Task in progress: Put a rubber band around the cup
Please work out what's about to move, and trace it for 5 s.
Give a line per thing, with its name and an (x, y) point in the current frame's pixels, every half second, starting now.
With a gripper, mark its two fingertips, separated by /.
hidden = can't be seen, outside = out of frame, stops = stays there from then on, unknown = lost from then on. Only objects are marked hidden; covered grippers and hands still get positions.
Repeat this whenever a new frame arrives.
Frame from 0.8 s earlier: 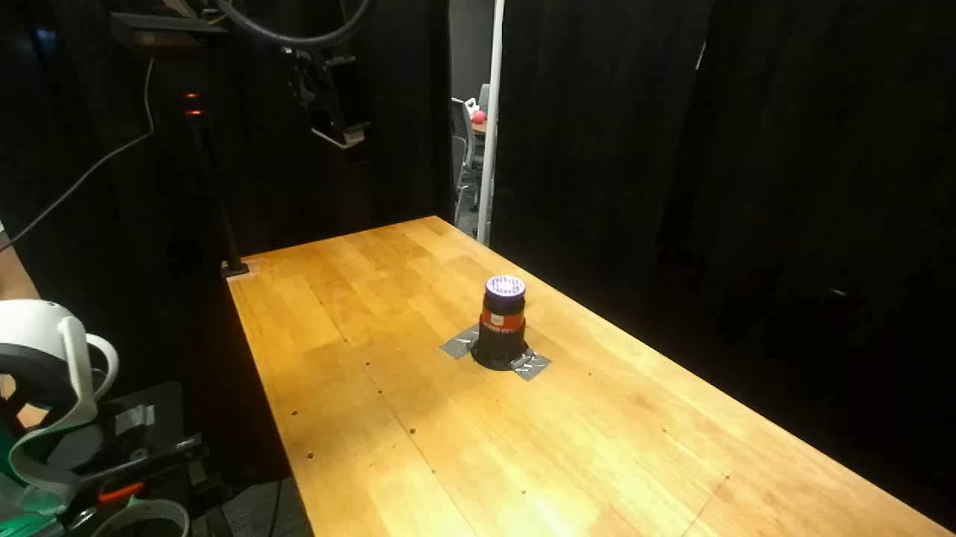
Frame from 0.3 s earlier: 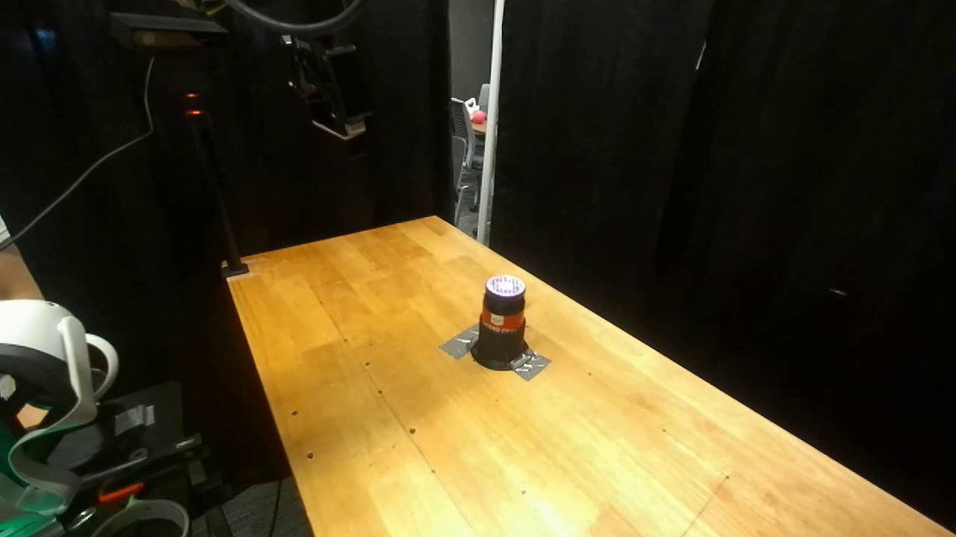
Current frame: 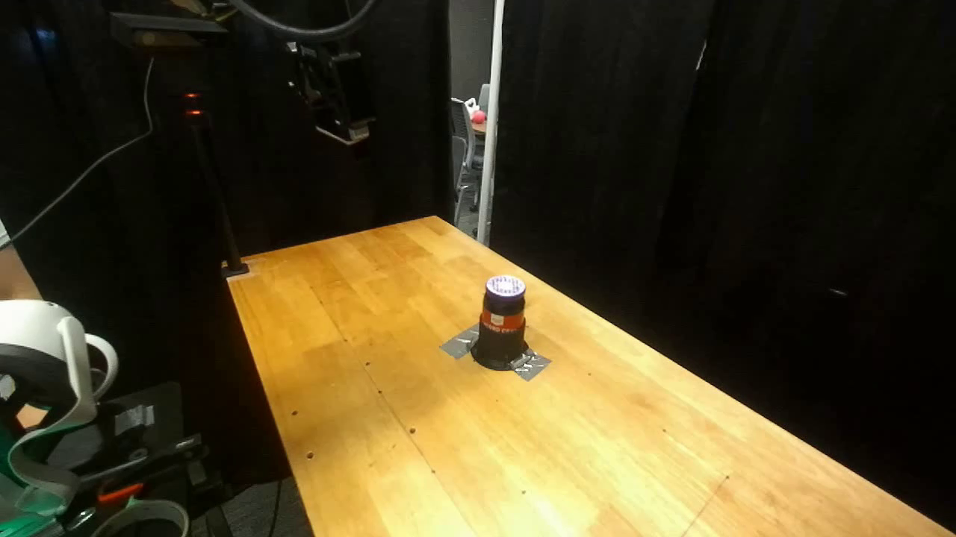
thin rubber band: (342, 134) (422, 178) (480, 230) (513, 263) (520, 279) (518, 287) (514, 291) (507, 295) (500, 298) stops
gripper: (365, 158)/(335, 138) (440, 197)/(411, 182) (498, 255)/(469, 235) (526, 282)/(498, 259) (536, 296)/(508, 271) (531, 309)/(506, 282) (523, 317)/(500, 288) (508, 316)/(486, 284) (496, 325)/(475, 290) (483, 326)/(467, 296) (459, 320)/(454, 311)

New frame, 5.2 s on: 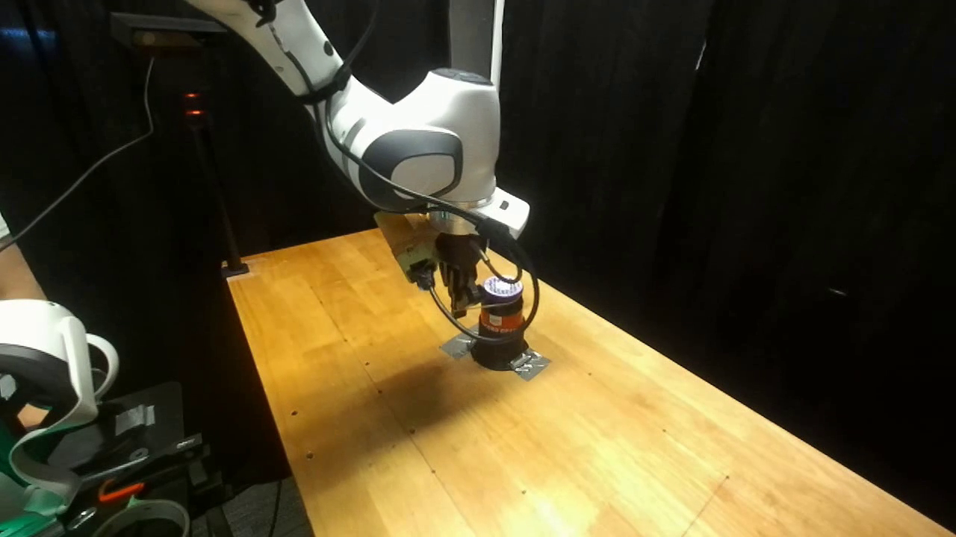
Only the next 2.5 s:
gripper: (458, 315)/(457, 313) (461, 314)/(458, 310) (475, 310)/(472, 307) (467, 298)/(465, 294) stops

